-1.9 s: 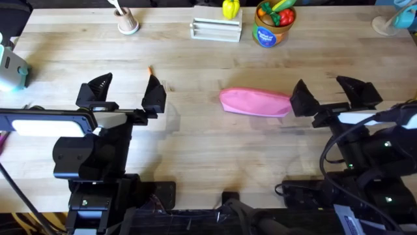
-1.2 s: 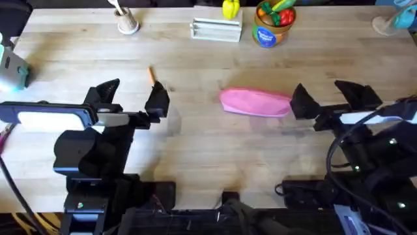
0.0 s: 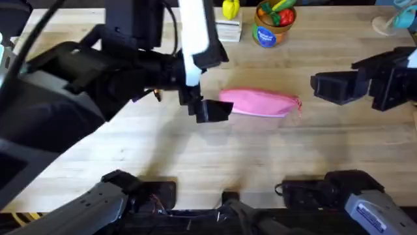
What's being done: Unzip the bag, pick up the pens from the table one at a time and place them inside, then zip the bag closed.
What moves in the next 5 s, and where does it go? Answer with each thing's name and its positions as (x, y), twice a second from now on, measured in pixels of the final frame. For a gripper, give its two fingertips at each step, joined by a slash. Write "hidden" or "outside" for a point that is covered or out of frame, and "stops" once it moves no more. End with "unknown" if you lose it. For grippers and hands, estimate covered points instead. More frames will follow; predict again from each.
robot's left gripper: (232, 63)/(237, 102) (238, 86)/(239, 118) (240, 83)/(241, 115) (240, 80)/(242, 110) (240, 96)/(240, 96) stops
robot's right gripper: (319, 75)/(359, 64) (319, 75)/(359, 64) (319, 76)/(359, 64) (319, 76)/(359, 64) (319, 76)/(359, 65) (313, 98)/(348, 88) (300, 106)/(331, 100) (284, 115)/(311, 112) (283, 118)/(300, 116) (291, 116)/(299, 115) (298, 117)/(298, 117)

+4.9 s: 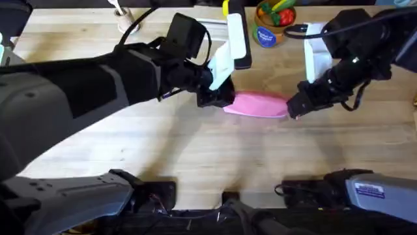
pink zippered pouch: (259, 104) (258, 104) (255, 97) (252, 92) (252, 93) stops
robot's left gripper: (240, 96)/(240, 96) (239, 96)/(239, 96) (238, 95)/(238, 95) (236, 96)/(236, 96) (237, 95)/(237, 96) (238, 95)/(238, 96) (236, 81)/(240, 110) (223, 72)/(230, 102) (202, 62)/(213, 92) stops
robot's right gripper: (297, 116)/(297, 116) (302, 99)/(302, 99) (271, 81)/(271, 80) (228, 90)/(228, 90) (227, 85)/(250, 80) (249, 66)/(269, 50) (269, 67)/(291, 40) (266, 76)/(273, 41) (269, 73)/(275, 37) (271, 69)/(271, 69) (265, 80)/(265, 80)

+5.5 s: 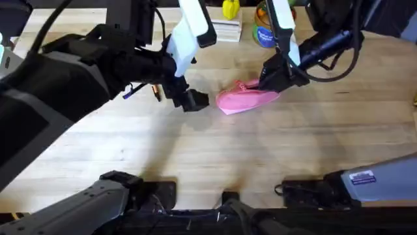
orange pen: (154, 84) hidden hidden hidden hidden (154, 84) (154, 84) (154, 84) (154, 84) (154, 83) (172, 60)
robot's left gripper: (201, 63)/(212, 93) (201, 63)/(212, 93) (200, 63)/(211, 93) (189, 64)/(202, 95) (156, 65)/(181, 90) (131, 74)/(165, 77) (140, 75)/(169, 71) (141, 77)/(168, 72) (143, 82)/(166, 75) (155, 78)/(155, 78) (178, 47)/(179, 47)
robot's right gripper: (262, 87)/(262, 87) (251, 93)/(251, 93) (253, 104)/(246, 78) (259, 108)/(251, 81) (267, 95)/(260, 58) (257, 88)/(254, 45) (263, 72)/(271, 39) (289, 58)/(313, 22) (291, 62)/(315, 27) (295, 61)/(321, 24) (322, 60)/(366, 11)

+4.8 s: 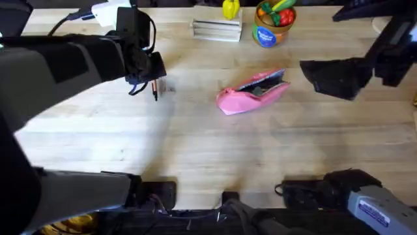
orange pen: (154, 82) (221, 54) (287, 51) (279, 75) (255, 86) (252, 88) stops
robot's left gripper: (159, 73)/(159, 73) (234, 24)/(234, 24) (296, 56)/(296, 56) (285, 78)/(285, 78) (259, 87)/(259, 87) (247, 78)/(267, 99) (215, 49)/(243, 71) (182, 53)/(213, 70) (183, 70)/(206, 94) (179, 80)/(197, 104) (183, 89)/(198, 108)
robot's right gripper: (307, 60)/(340, 17) (327, 92)/(368, 49) (327, 110)/(364, 73) (327, 109)/(365, 72) (327, 108)/(365, 71) (327, 107)/(365, 71) (327, 108)/(365, 73) (306, 97)/(335, 76) (268, 61)/(287, 57) (238, 63)/(264, 52) (221, 78)/(245, 67)

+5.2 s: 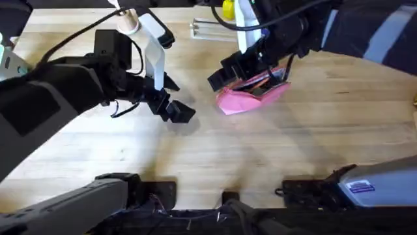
robot's left gripper: (184, 89)/(199, 109) (184, 89)/(199, 109) (184, 89)/(199, 109) (185, 89)/(199, 109) (185, 89)/(199, 109) (185, 91)/(199, 110) (185, 91)/(199, 110) (193, 73)/(206, 95) (196, 79)/(208, 99) (190, 84)/(203, 103) (177, 88)/(192, 105)
robot's right gripper: (218, 85)/(241, 75) (211, 96)/(229, 90) (220, 99)/(226, 97) (226, 99)/(226, 99) (224, 91)/(224, 91) (222, 70)/(222, 70) (222, 69)/(222, 69) (222, 63)/(222, 63) (209, 66)/(233, 57) (204, 87)/(226, 72) (210, 91)/(225, 81)

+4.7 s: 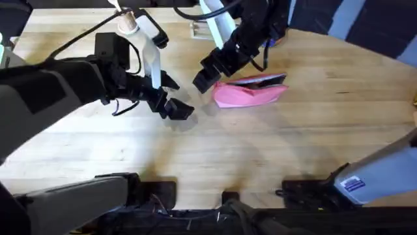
robot's left gripper: (184, 88)/(198, 106) (177, 88)/(192, 105) (177, 88)/(192, 105) (178, 88)/(192, 105) (202, 83)/(209, 104) (219, 83)/(219, 107) (223, 89)/(223, 105) (223, 94)/(223, 94) stops
robot's right gripper: (207, 87)/(229, 72) (212, 91)/(222, 84) (217, 89)/(220, 87) (218, 83)/(219, 83) (218, 79)/(218, 79) (219, 80)/(219, 80) (220, 80)/(220, 80) (220, 81)/(220, 81) (241, 74)/(241, 74) (261, 67)/(261, 67) (292, 58)/(292, 58)

